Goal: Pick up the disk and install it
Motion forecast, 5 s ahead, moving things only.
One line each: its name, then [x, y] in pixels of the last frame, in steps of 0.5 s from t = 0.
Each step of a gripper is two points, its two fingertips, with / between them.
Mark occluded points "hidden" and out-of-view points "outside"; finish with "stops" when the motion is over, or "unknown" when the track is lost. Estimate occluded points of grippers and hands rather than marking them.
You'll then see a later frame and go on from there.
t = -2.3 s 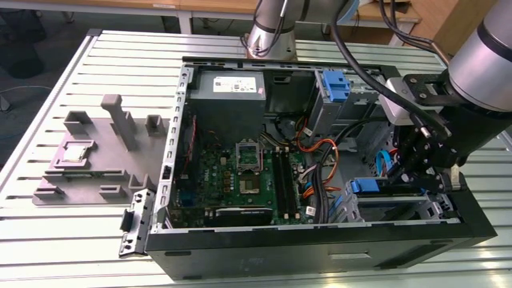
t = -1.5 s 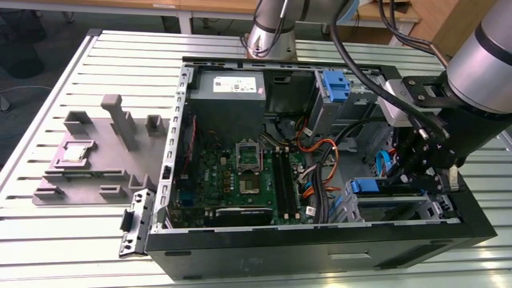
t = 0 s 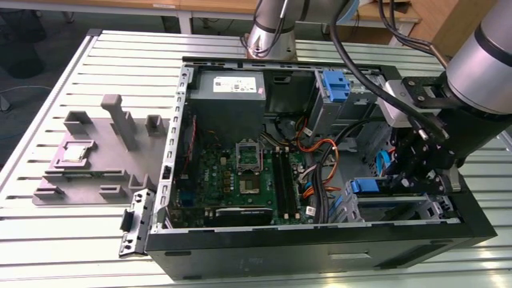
gripper: [397, 173]/[403, 185] [400, 171]/[405, 183] [402, 168]/[408, 180] [404, 166]/[410, 178] [405, 165]/[410, 177] [408, 165]/[414, 177] stops

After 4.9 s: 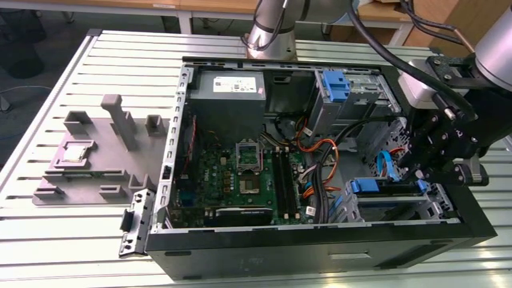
gripper: [410, 165]/[415, 178] [412, 165]/[418, 177] [413, 165]/[418, 177] [414, 164]/[420, 176] [415, 163]/[421, 175] [415, 162]/[421, 174] [414, 160]/[420, 172] [412, 157]/[418, 168] [410, 152]/[415, 164] [408, 149]/[413, 160] [406, 146]/[411, 157]

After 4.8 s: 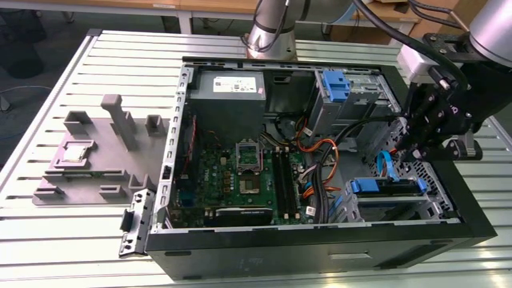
gripper: [407, 147]/[412, 159] [405, 145]/[410, 156] [404, 143]/[409, 153] [406, 142]/[411, 152] [409, 141]/[414, 152] [413, 141]/[418, 152] [417, 141]/[422, 152] stops

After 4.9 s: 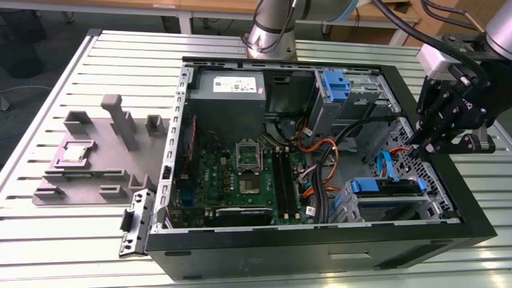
gripper: [420, 142]/[425, 153] [421, 143]/[426, 153] [420, 143]/[425, 154] [420, 143]/[425, 154] [421, 144]/[425, 153] [422, 147]/[423, 150] [421, 147]/[423, 150] [416, 148]/[417, 151] [415, 151]/[417, 154] [418, 156]/[420, 160] [421, 162]/[423, 165]

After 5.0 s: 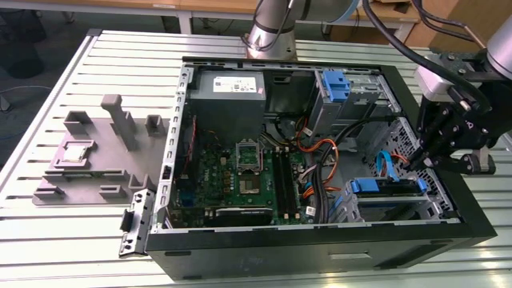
gripper: [421, 162]/[423, 165] [423, 167]/[425, 170] [425, 171]/[427, 175] [424, 174]/[426, 178] [423, 176]/[424, 179] [422, 176]/[424, 180] [422, 176]/[424, 180] [422, 176]/[424, 181] stops

